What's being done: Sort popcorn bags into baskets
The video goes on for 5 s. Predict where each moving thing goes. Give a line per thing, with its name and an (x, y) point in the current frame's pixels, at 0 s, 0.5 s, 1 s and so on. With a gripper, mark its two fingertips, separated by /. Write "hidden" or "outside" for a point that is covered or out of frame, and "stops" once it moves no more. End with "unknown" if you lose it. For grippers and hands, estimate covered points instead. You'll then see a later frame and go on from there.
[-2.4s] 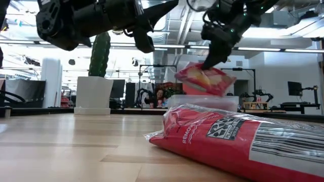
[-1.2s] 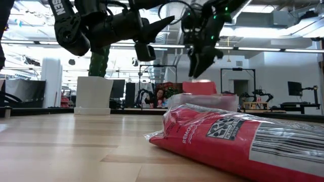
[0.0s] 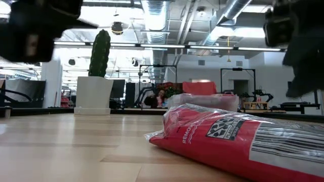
red popcorn bag: (248, 143) (248, 143) (248, 143) (245, 144) (239, 149) (235, 152) (236, 152) (209, 147) (165, 137) stops
robot's left gripper: (102, 19)/outside (117, 38)/outside (185, 146)/(220, 83) (186, 172)/(219, 129) outside/(200, 150) outside/(201, 157) (179, 176)/(204, 151) (185, 115)/(200, 103) (151, 70)/(165, 56) outside outside
robot's right gripper: (291, 65)/(295, 97) (323, 113)/outside (290, 108)/(300, 146) (243, 101)/(256, 133) (252, 114)/(263, 150) (204, 82)/(217, 113) (267, 16)/(267, 49) outside outside outside/(247, 46) (228, 85)/(223, 115)

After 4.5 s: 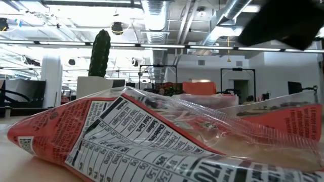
red popcorn bag: (165, 139) (165, 139) (162, 125) (170, 122) (170, 122) (170, 122) (170, 122) (169, 123) (165, 124) (158, 126) (150, 129)
robot's left gripper: outside outside outside outside (89, 6)/outside (82, 65)/(86, 38) (124, 110)/(135, 79) (130, 131)/(143, 110) (127, 136)/(142, 116) (131, 139)/(146, 120) (132, 138)/(147, 119)
robot's right gripper: outside/(247, 46) (228, 85)/(223, 115) (187, 128)/(198, 128) (197, 23)/(203, 38) (232, 29)/(239, 43) (208, 96)/(216, 105) (202, 120)/(209, 127) (192, 97)/(199, 112) (195, 102)/(202, 114) (180, 112)/(190, 128) (171, 129)/(179, 141)

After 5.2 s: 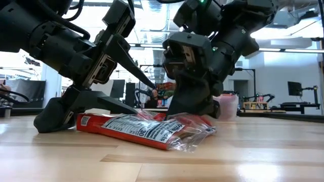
red popcorn bag: (147, 129) (144, 125) (156, 102) (168, 83) (185, 86) (198, 92) (196, 91) (196, 91) (195, 91) (197, 94) (199, 97)
robot's left gripper: (133, 137)/(147, 119) (133, 108)/(147, 90) (127, 25)/(132, 8) (105, 40)/(112, 28) (104, 50)/(112, 39) (104, 56)/(113, 46) (101, 60)/(110, 50) (100, 61)/(108, 50) (98, 59)/(106, 48) stops
robot's right gripper: (173, 130)/(178, 136) (172, 118)/(172, 118) (164, 73)/(164, 73) (172, 62)/(172, 62) (195, 76)/(195, 76) (207, 87)/(208, 87) (205, 86)/(210, 89) (206, 80)/(210, 82) (203, 78)/(201, 77) (199, 95)/(197, 95) (181, 88)/(180, 87)

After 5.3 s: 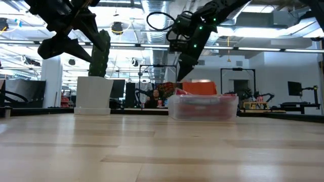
robot's left gripper: (96, 59)/(105, 48) (111, 18)/(116, 6) outside (77, 23)/(71, 7) (78, 46)/(72, 31) stops
robot's right gripper: (177, 81)/(178, 80) (215, 2)/(215, 4) outside (254, 10)/(251, 16) (246, 41)/(245, 46) (253, 64)/(251, 68) stops

